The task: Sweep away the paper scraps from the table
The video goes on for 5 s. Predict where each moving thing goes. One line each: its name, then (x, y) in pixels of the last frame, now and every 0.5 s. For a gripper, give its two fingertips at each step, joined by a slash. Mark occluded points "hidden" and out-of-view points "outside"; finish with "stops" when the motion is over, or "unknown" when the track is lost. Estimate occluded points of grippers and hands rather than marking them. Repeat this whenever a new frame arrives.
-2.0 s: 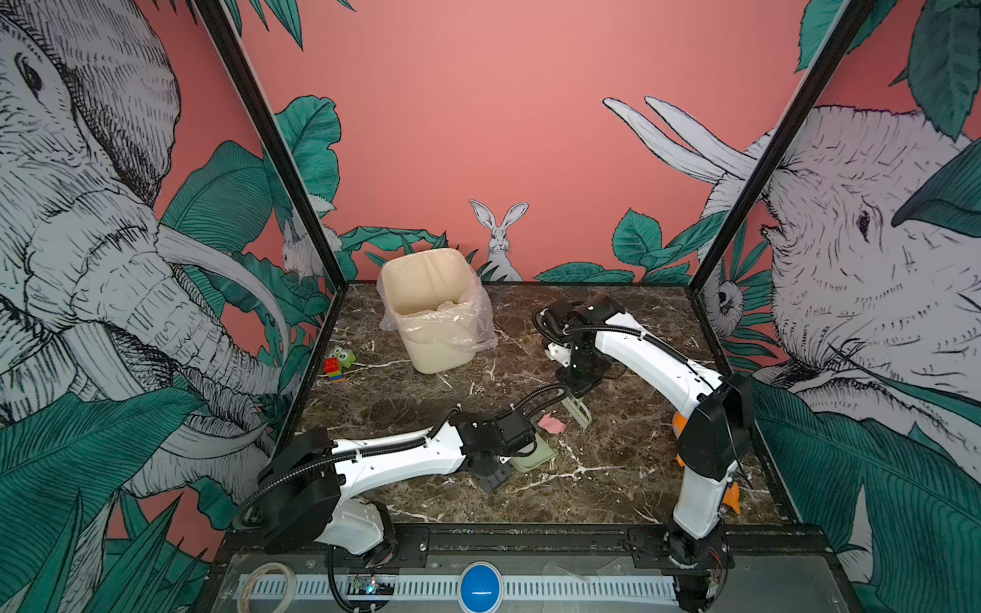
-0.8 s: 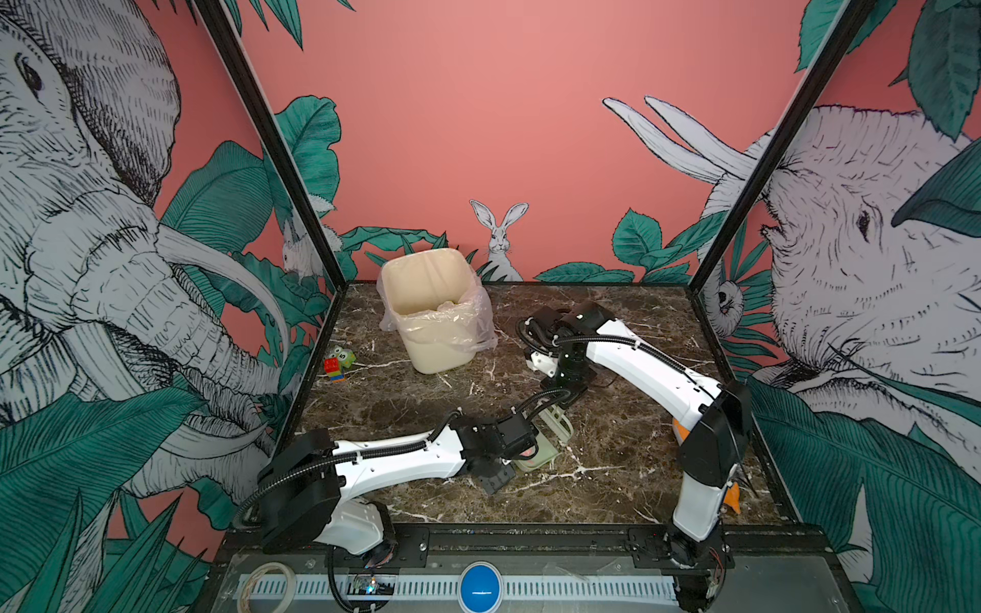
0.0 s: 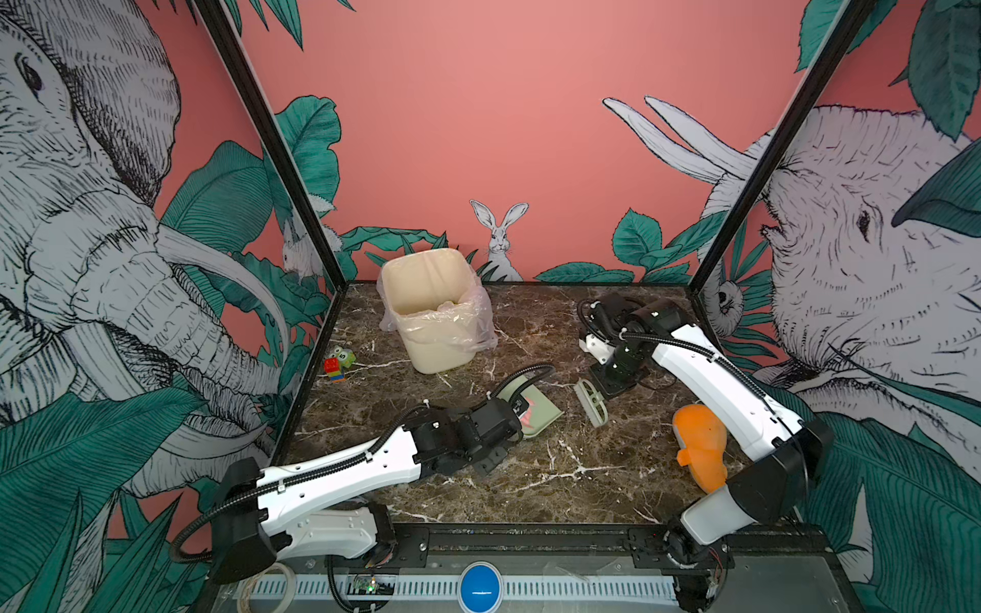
green dustpan: (532, 412) (507, 357) (454, 310) (408, 286) (408, 281) (423, 268) (432, 263) (435, 261) (434, 259) (455, 261) (516, 292)
pink paper scrap: (523, 415) (502, 360) (451, 317) (407, 296) hidden hidden hidden hidden hidden hidden hidden
robot's left gripper: (491, 438)/(494, 442) (474, 393)/(478, 396) (425, 352)/(430, 354) (380, 329)/(385, 330) (379, 313)/(383, 315) (385, 300)/(388, 304) (390, 292)/(391, 297) (389, 288)/(390, 293) (391, 278)/(391, 282) (395, 263)/(396, 268) (492, 319)/(494, 323)
robot's right gripper: (603, 393)/(604, 393) (604, 397)/(605, 396) (605, 396)/(606, 396) (608, 397)/(609, 396) (609, 400)/(610, 399) (610, 401)/(611, 400) (610, 401)/(610, 400) (609, 401)/(610, 401) (607, 403)/(607, 403) (612, 404)/(613, 403) (623, 390)/(624, 390)

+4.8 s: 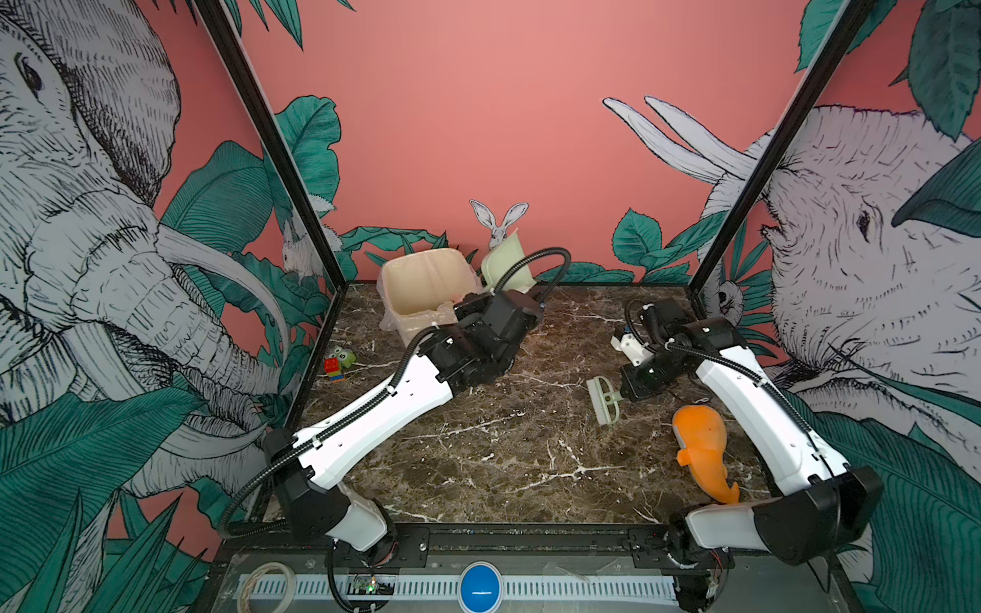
green dustpan: (507, 270) (532, 336) (521, 395) (518, 408) (515, 423) (523, 428) stops
green hand brush: (609, 398) (605, 397) (589, 398) (589, 412) (584, 422) stops
robot's left gripper: (468, 295)/(470, 300) (502, 366)/(505, 370) (494, 424)/(497, 427) (491, 436)/(494, 439) (486, 450)/(489, 454) (494, 454)/(498, 458) (497, 460)/(503, 466) (495, 464)/(503, 472) (491, 450)/(506, 465) (438, 397)/(475, 414) (374, 372)/(415, 374)
robot's right gripper: (622, 394)/(622, 394) (619, 395)/(620, 395) (606, 397)/(606, 398) (607, 412)/(611, 414) (617, 422)/(636, 433) (623, 423)/(645, 434) (623, 422)/(646, 433) (623, 422)/(646, 433) (623, 423)/(646, 434) (625, 397)/(656, 405) (624, 373)/(663, 373)

